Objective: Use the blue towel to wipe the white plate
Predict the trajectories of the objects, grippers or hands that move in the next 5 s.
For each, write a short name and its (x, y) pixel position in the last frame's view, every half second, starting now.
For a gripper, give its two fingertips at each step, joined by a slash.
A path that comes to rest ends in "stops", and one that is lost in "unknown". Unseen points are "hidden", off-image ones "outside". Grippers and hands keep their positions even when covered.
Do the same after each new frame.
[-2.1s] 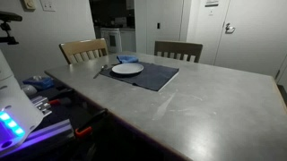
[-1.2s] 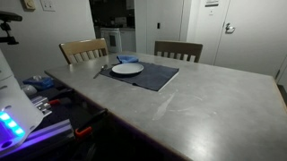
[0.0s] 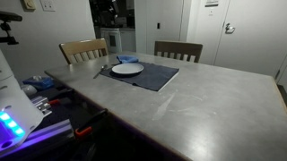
blue towel: (127, 59) (127, 59) (127, 59) (127, 59) (128, 59) (128, 59) (128, 59) (128, 59) (127, 52) (122, 45) (121, 52)
gripper: (116, 22)/(104, 23) (122, 36)/(111, 36) (126, 48)/(116, 48) (125, 55)/(116, 53) (127, 58)/(118, 56) (124, 59)/(116, 58) (125, 60)/(118, 58) (123, 60)/(121, 60) (122, 52)/(121, 52) (117, 38)/(116, 38) (116, 48)/(115, 48)

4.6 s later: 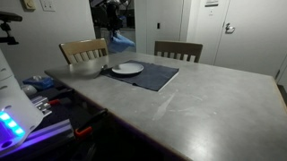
blue towel: (121, 43) (121, 54) (120, 64) (119, 67) (122, 68) (128, 68) (126, 68) (124, 68) (121, 68) (127, 69) (133, 68)
gripper: (115, 38)/(115, 38) (116, 51)/(115, 51) (115, 60)/(115, 59) (111, 67)/(111, 66) (116, 70)/(116, 70) (123, 70)/(123, 70) (125, 69)/(125, 69) (120, 66)/(120, 66) (114, 65)/(113, 65) (120, 70)/(120, 70) (127, 68)/(127, 68)

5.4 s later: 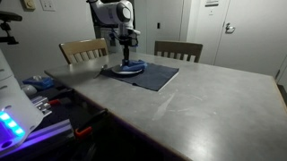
blue towel: (133, 66) (126, 67) (127, 68) (131, 68) (128, 66) (121, 68) (128, 67) (135, 67) (136, 58) (134, 48) (129, 49)
gripper: (126, 66)/(126, 65) (118, 66)/(117, 66) (121, 68)/(120, 68) (126, 68)/(126, 68) (122, 65)/(122, 65) (113, 66)/(113, 66) (123, 69)/(122, 69) (128, 67)/(128, 67) (130, 57)/(130, 57) (127, 45)/(127, 45) (123, 50)/(123, 50)

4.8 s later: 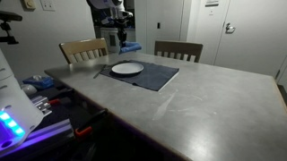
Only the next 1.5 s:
blue towel: (130, 47) (129, 52) (128, 56) (127, 60)
gripper: (124, 47)/(123, 47) (122, 56)/(122, 55) (121, 60)/(121, 59) (124, 49)/(120, 49)

